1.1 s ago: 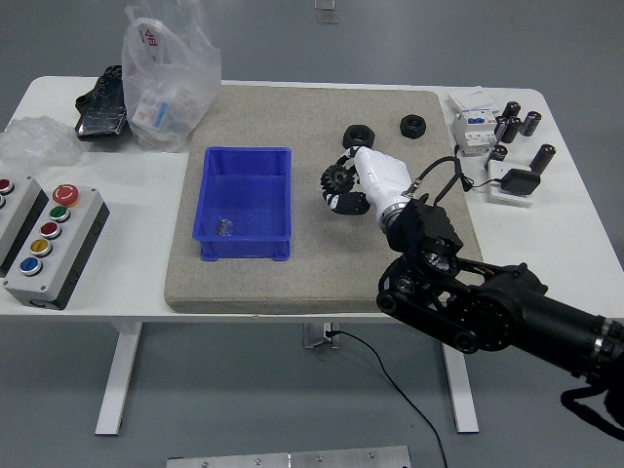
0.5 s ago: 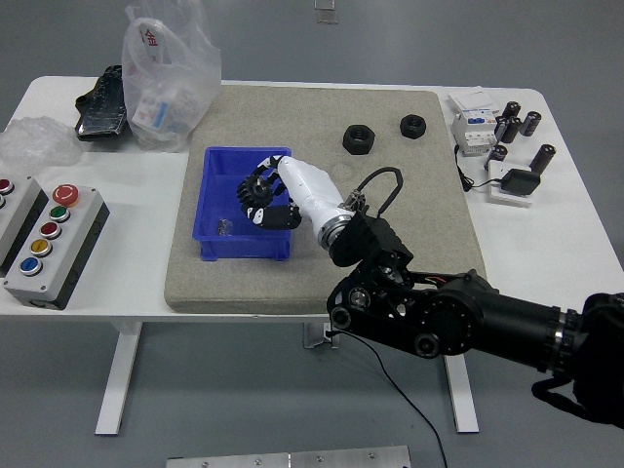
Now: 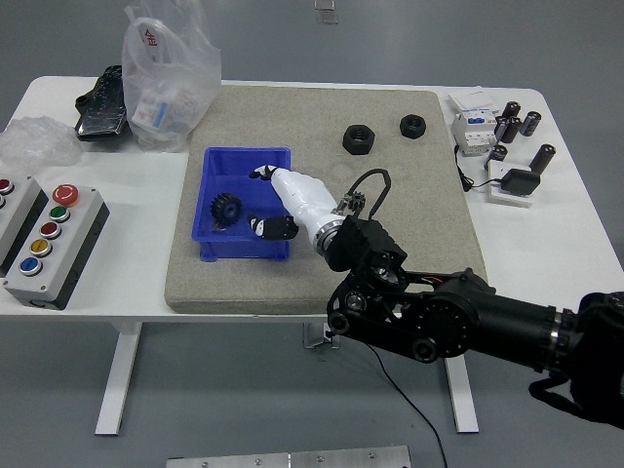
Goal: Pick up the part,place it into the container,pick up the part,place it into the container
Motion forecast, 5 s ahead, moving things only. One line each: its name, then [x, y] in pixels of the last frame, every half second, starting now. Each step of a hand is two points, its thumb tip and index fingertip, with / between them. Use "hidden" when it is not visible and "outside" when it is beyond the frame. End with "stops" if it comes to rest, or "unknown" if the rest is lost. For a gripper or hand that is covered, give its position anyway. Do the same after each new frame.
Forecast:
small black gear: [356, 202] [356, 202] [356, 202] [356, 204] [358, 207] [357, 207] [357, 209] [357, 209] [356, 209] [353, 200] [318, 184]
white and black robot hand: [250, 217]/[251, 175] [297, 207]/[302, 169] [345, 214]/[359, 179] [343, 221]/[355, 192] [356, 217]/[358, 196] [356, 216]/[357, 195] [358, 221]/[361, 199] [345, 222]/[362, 194] [354, 220]/[360, 200] [353, 211]/[356, 191] [320, 195]/[321, 174]

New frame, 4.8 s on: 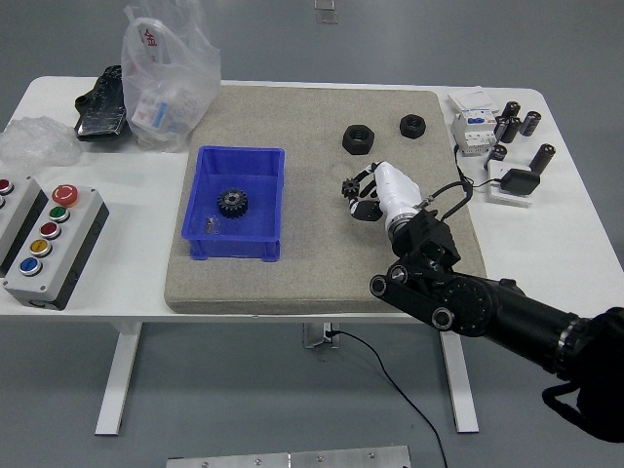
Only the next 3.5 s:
small black gear: [351, 188] [268, 176] [229, 235] [215, 230] stops
white and black robot hand: [351, 199]/[354, 180] [273, 189]/[271, 165] [255, 196]/[251, 164] [316, 168]/[325, 137] [424, 174]/[429, 141] [530, 197]/[524, 161] [563, 210]/[548, 187] [553, 185]/[553, 164]

